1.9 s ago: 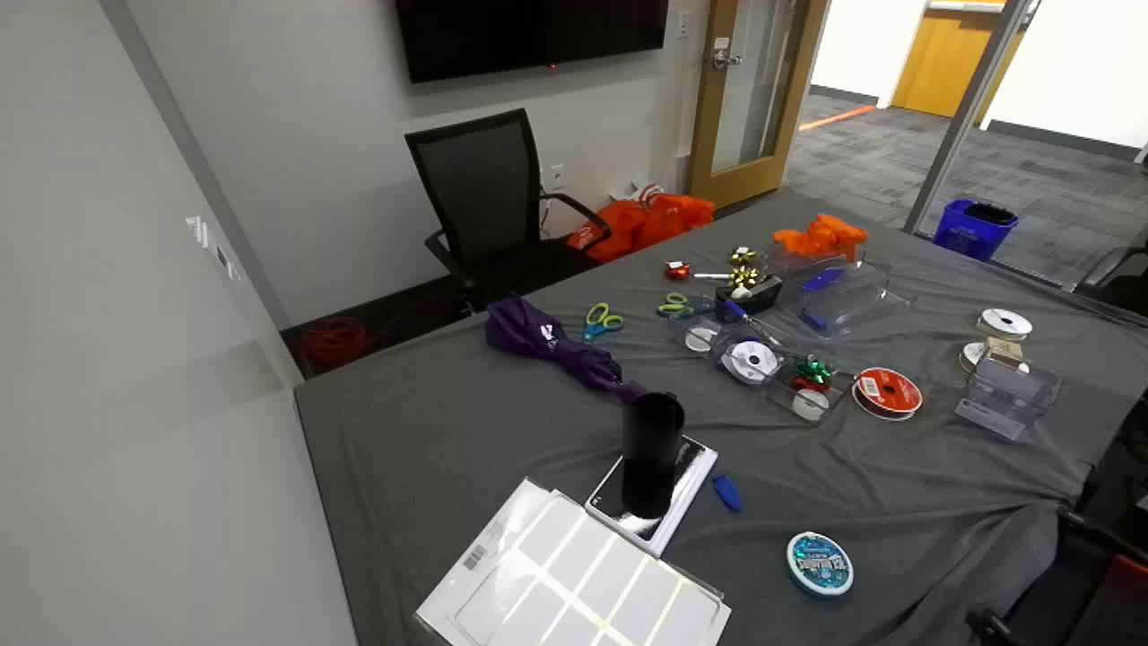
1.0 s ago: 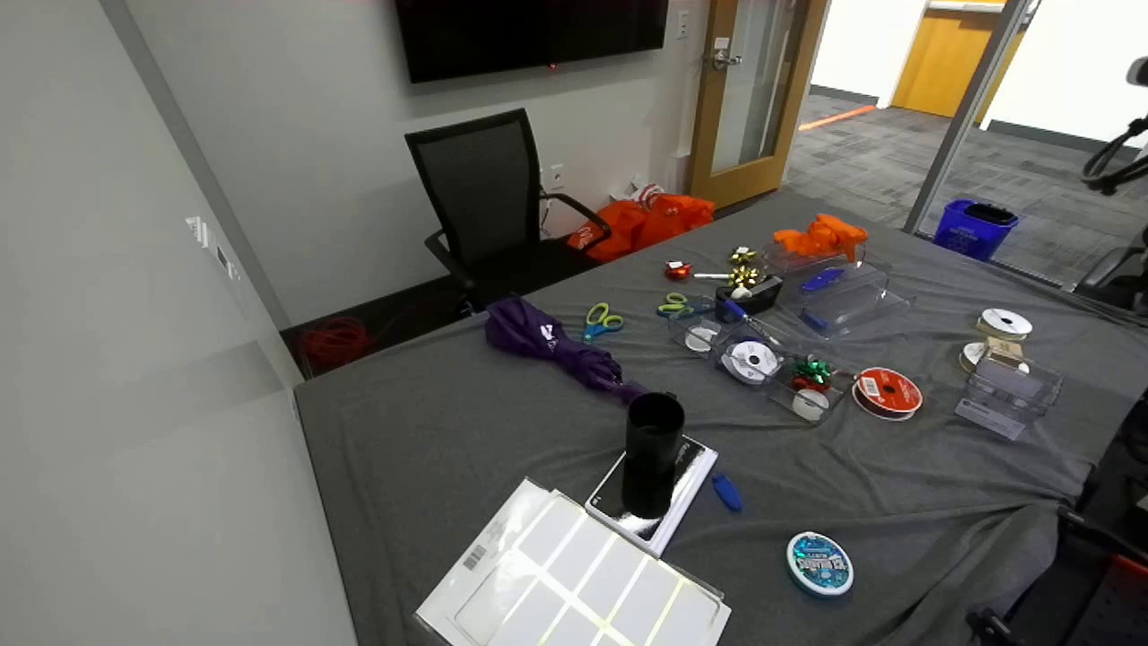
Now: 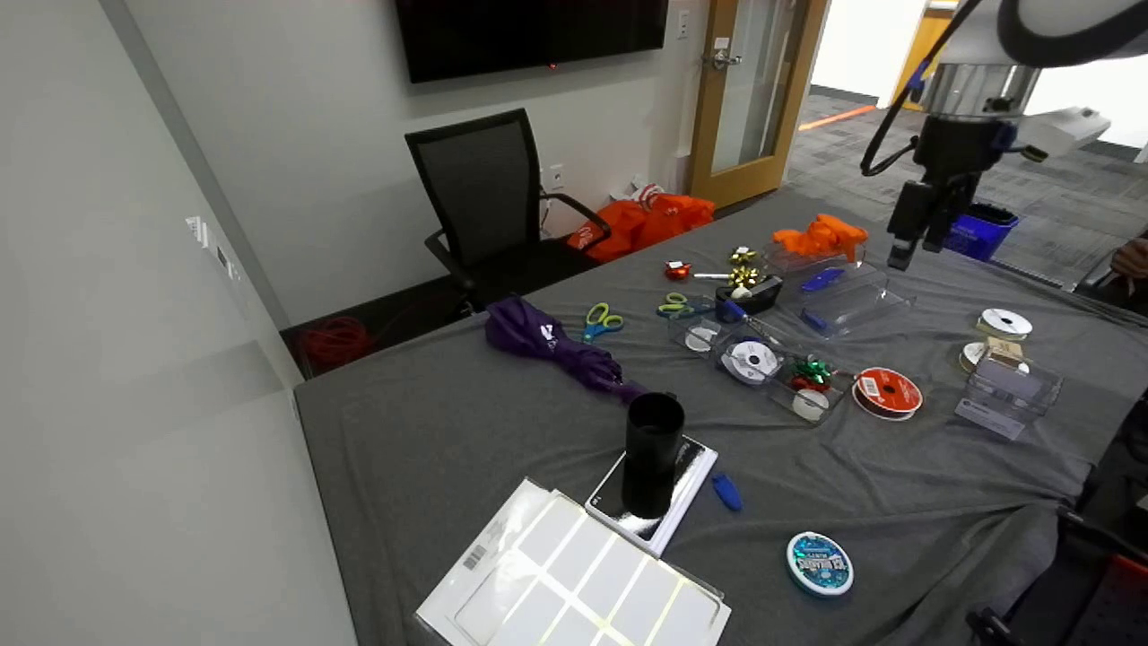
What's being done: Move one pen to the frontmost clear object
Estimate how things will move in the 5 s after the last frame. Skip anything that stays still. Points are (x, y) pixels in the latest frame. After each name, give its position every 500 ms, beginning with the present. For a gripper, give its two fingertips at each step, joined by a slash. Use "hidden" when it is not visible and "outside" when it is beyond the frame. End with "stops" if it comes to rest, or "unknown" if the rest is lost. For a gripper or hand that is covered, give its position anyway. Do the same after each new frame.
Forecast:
gripper: (929, 247)/(899, 264) (879, 223)/(844, 233) (873, 223)/(837, 233) (819, 264)/(782, 272) (799, 298)/(759, 311) (798, 319)/(757, 335) (806, 323)/(767, 341) (815, 329)/(778, 350) (816, 338)/(781, 360) (809, 348)/(786, 362) (800, 354)/(793, 358)

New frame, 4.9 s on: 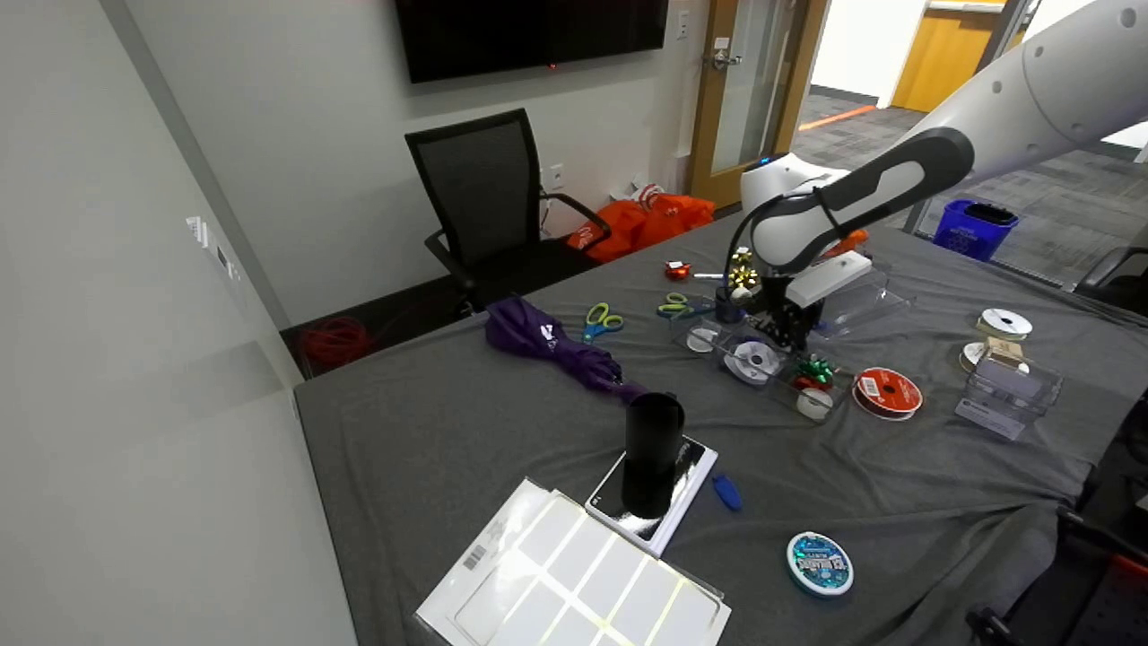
blue-capped pen: (777, 341) (782, 334) (798, 327) (873, 318) (906, 313) (927, 317) (941, 352) (954, 374) (978, 374) (1032, 359) (1068, 361)
gripper: (801, 353)/(792, 359) (799, 352)/(792, 356) (811, 336)/(804, 340) (886, 324)/(880, 329) (958, 309)/(952, 313) (953, 312)/(947, 317) (963, 344)/(957, 350) (987, 381)/(981, 386) (1009, 380)/(1002, 384) (1067, 367)/(1059, 371) (1120, 363)/(1114, 368)

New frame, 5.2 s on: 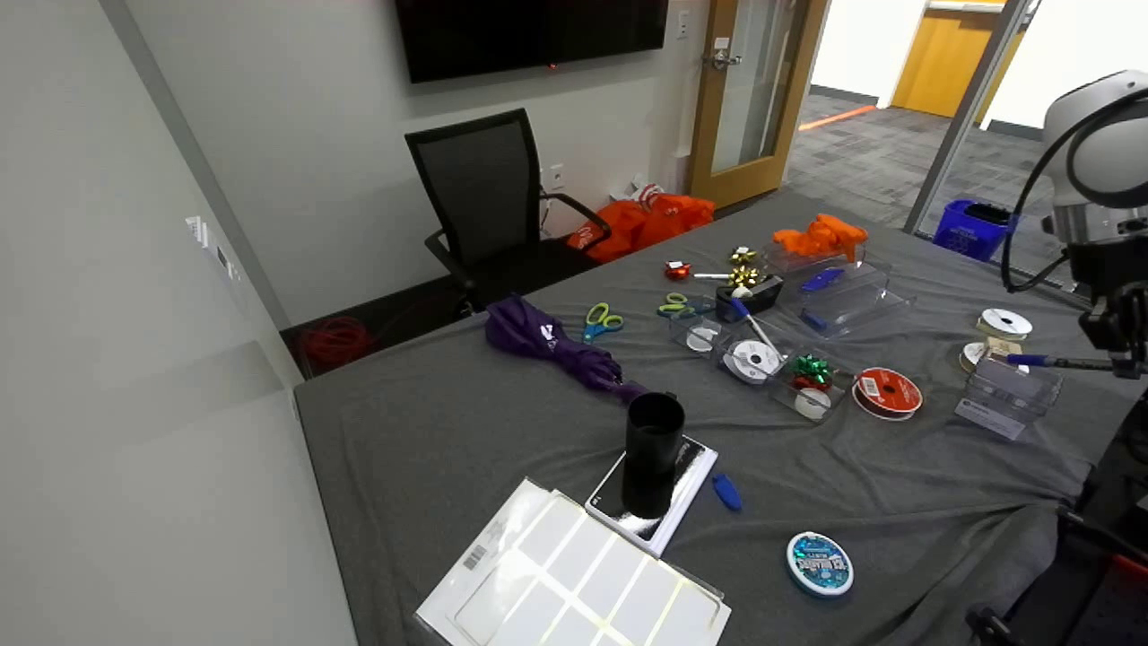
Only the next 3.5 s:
blue-capped pen: (1080, 364) (1081, 379) (1081, 382) (1086, 381) (1084, 370) (1066, 369) (1043, 372) (1026, 378)
gripper: (1132, 368)/(1126, 372) (1134, 383)/(1129, 387) (1131, 384)/(1126, 389) (1136, 385)/(1130, 389) (1140, 371)/(1133, 375) (1108, 375)/(1099, 378) (1075, 380)/(1064, 382) (1054, 385)/(1044, 387)

